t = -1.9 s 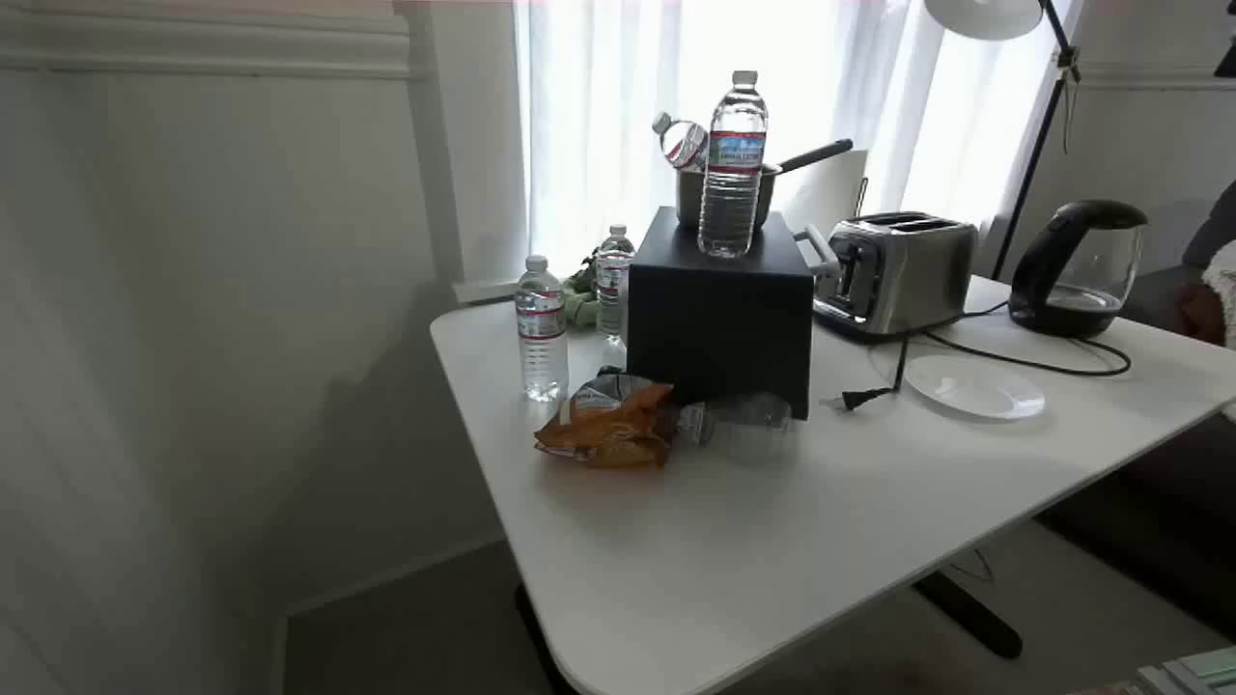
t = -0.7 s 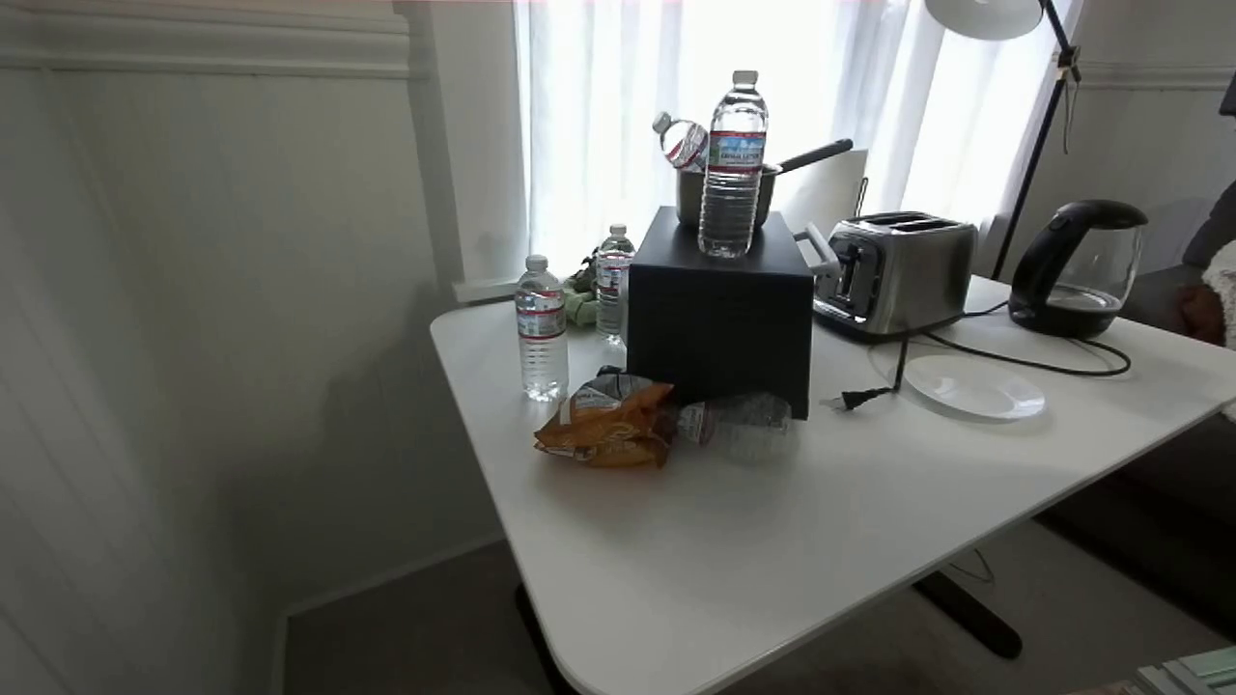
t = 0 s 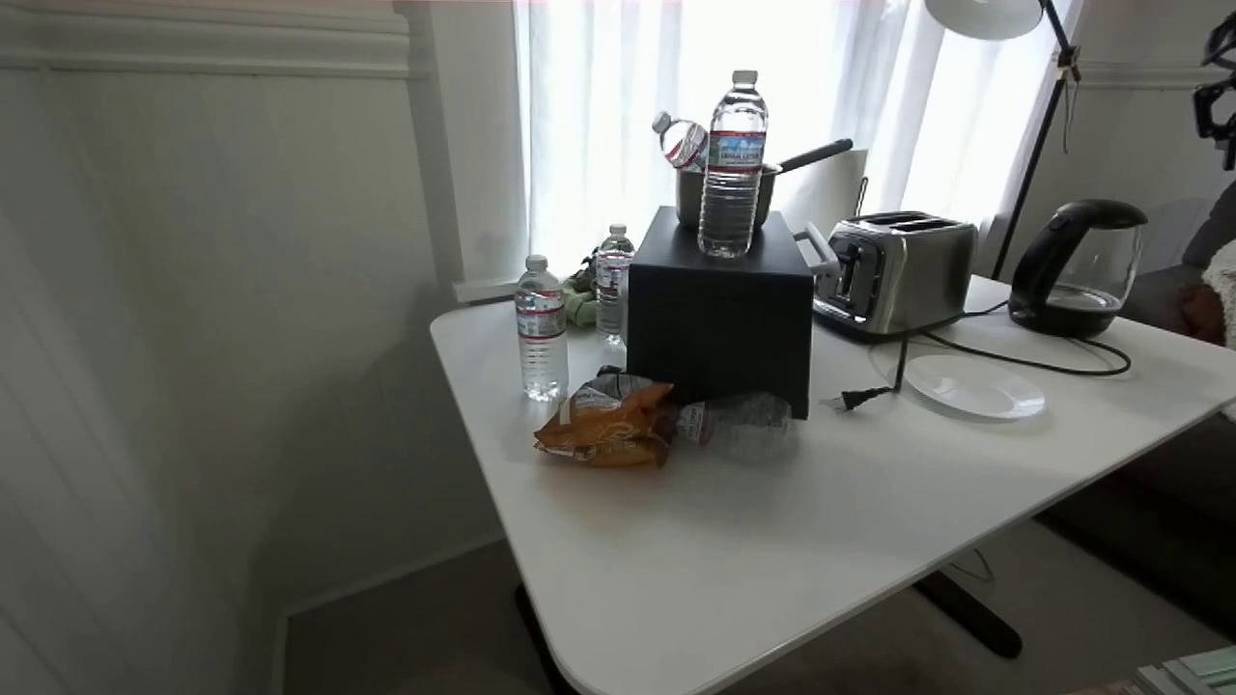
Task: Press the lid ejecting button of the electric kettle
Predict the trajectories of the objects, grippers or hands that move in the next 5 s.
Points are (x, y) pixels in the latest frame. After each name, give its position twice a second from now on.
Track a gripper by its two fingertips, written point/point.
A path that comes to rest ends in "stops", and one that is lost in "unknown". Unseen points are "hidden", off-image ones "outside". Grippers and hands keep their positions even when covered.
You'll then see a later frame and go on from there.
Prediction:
gripper: outside/(1231, 168) (1202, 175)/(1191, 176) (1136, 185)/(1134, 185) (1138, 184)/(1134, 184) (1120, 194)/(1118, 194) (1088, 201)/(1086, 200) (1074, 211)/(1072, 210) stops

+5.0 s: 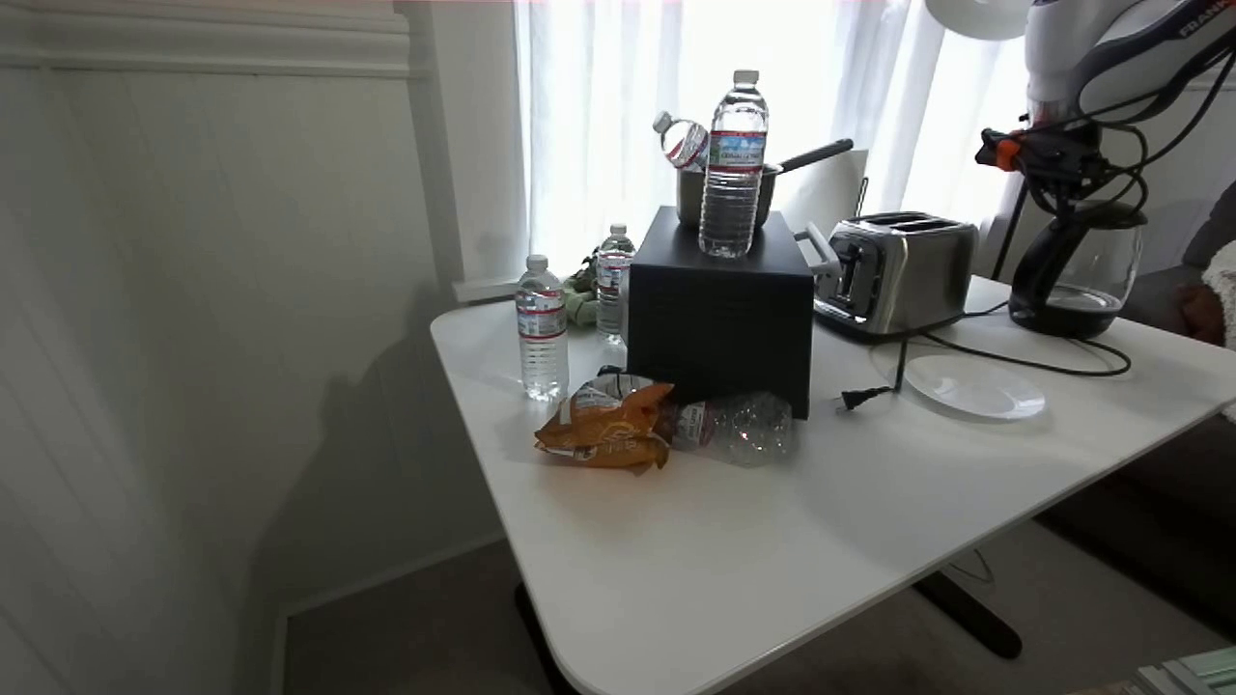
black kettle lid: (1101, 212) (1101, 212) (1101, 212) (1101, 212) (1101, 212) (1101, 212) (1101, 212) (1101, 212) (1101, 212) (1106, 199) (1111, 190)
gripper: (1065, 213)/(1063, 213) (1065, 214)/(1063, 214) (1064, 215)/(1063, 214) (1068, 217)/(1066, 217) (1073, 220)/(1072, 220) (1075, 220)/(1073, 219) (1090, 219)/(1088, 218) (1095, 219)/(1093, 219) (1092, 219)/(1091, 219) stops

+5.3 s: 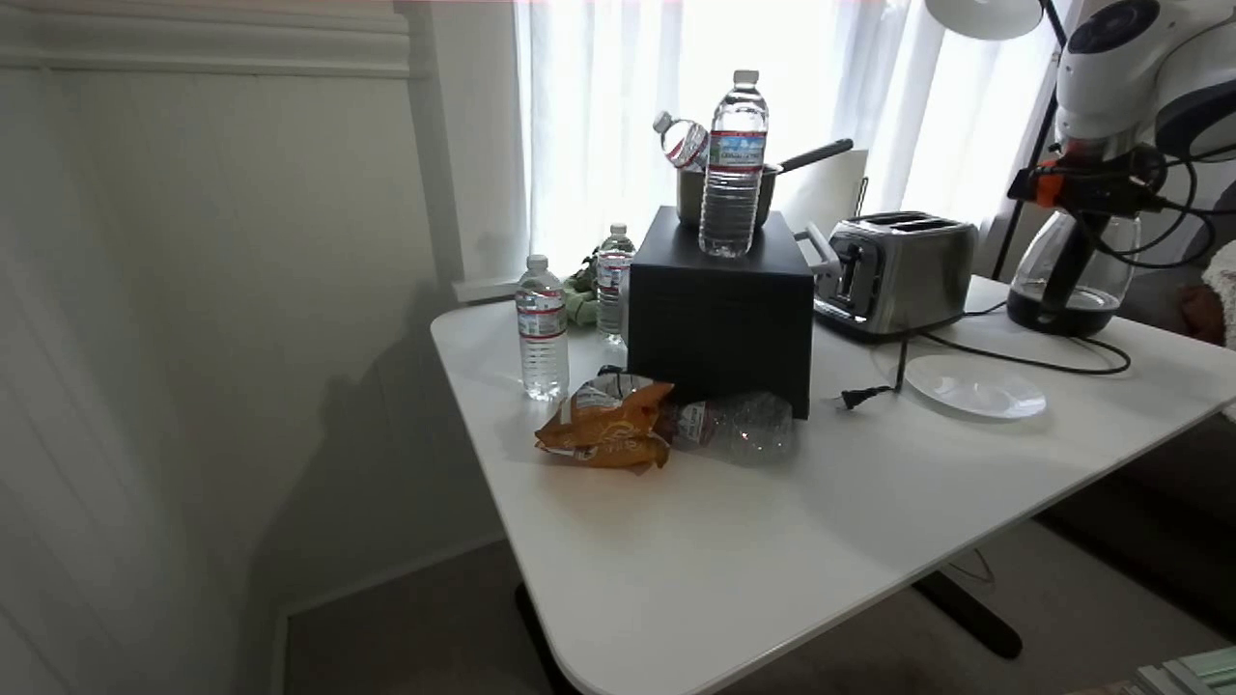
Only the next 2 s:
gripper: (1085, 218)/(1084, 218) (1123, 198)/(1120, 197) (1138, 140)/(1104, 137) (1122, 111)/(1053, 98) (1155, 112)/(1074, 102)

